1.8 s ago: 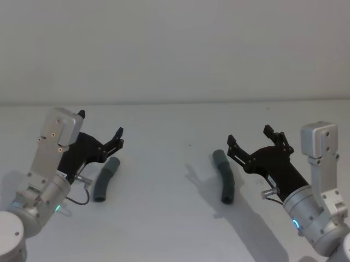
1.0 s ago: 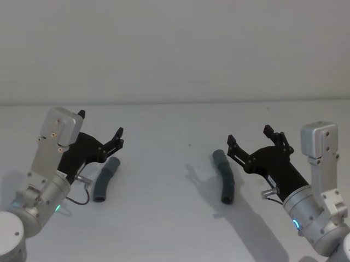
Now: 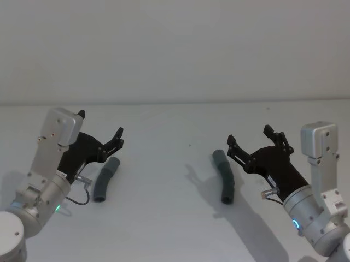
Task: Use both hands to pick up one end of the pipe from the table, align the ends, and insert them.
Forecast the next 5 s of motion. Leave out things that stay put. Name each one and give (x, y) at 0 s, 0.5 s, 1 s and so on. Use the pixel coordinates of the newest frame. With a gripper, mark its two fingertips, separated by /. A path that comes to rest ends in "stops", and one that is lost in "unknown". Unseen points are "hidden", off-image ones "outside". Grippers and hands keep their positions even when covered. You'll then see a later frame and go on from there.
robot's left gripper: (85, 112)/(120, 130) (85, 112)/(120, 130) (85, 112)/(120, 130) (85, 115)/(121, 131) (87, 129)/(121, 143) (92, 150)/(123, 164) (88, 159)/(120, 171) (91, 164)/(122, 174) (96, 162)/(127, 171) (99, 161)/(127, 170) (106, 163)/(120, 168)

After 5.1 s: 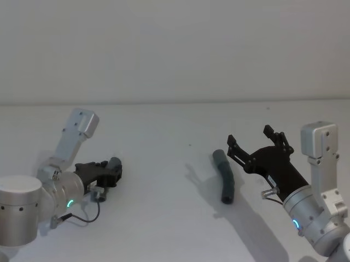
gray hose with translucent connector: (108, 176) (109, 175) (110, 174) (112, 174) (120, 164) (127, 155) (131, 151) (128, 151) (125, 151) stops
robot's left gripper: (108, 164)/(118, 167) (108, 164)/(118, 167) (108, 164)/(118, 167) (111, 161)/(122, 165) (123, 150)/(133, 155) (136, 141)/(144, 148) (144, 140)/(150, 150) (142, 142)/(145, 154) (140, 140)/(142, 152) stops
robot's right gripper: (230, 137)/(265, 126) (230, 137)/(265, 126) (230, 137)/(266, 126) (230, 137)/(266, 126) (230, 137)/(266, 126) (230, 137)/(266, 126) (230, 137)/(265, 126) (230, 137)/(266, 126) (230, 136)/(265, 126) (221, 138)/(254, 126) (213, 142)/(244, 131)

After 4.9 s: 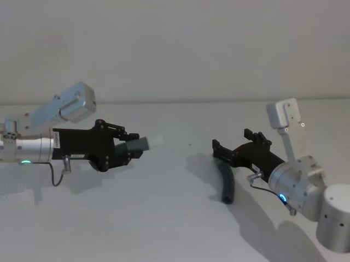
robot's right gripper: (214, 142)/(245, 131) (212, 143)/(242, 132) (212, 151)/(242, 139) (206, 160)/(237, 147) (208, 165)/(238, 153) (207, 167)/(236, 155) (206, 167)/(234, 155) (208, 170)/(236, 158) (209, 169)/(234, 159) (215, 167)/(227, 161) (218, 165)/(226, 162)

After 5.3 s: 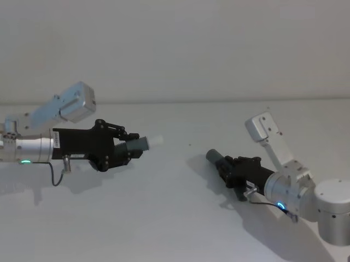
gray corrugated hose: (229, 173) (232, 164) (234, 153) (232, 144) (224, 140) (215, 137) (206, 134) (201, 133) (198, 133) stops
robot's right gripper: (218, 163)/(225, 159) (218, 156)/(223, 151) (218, 148)/(222, 141) (216, 141)/(219, 132) (211, 141)/(212, 132) (201, 142)/(200, 133) (194, 139)/(192, 129) (188, 138)/(187, 129) (185, 138)/(183, 129) stops

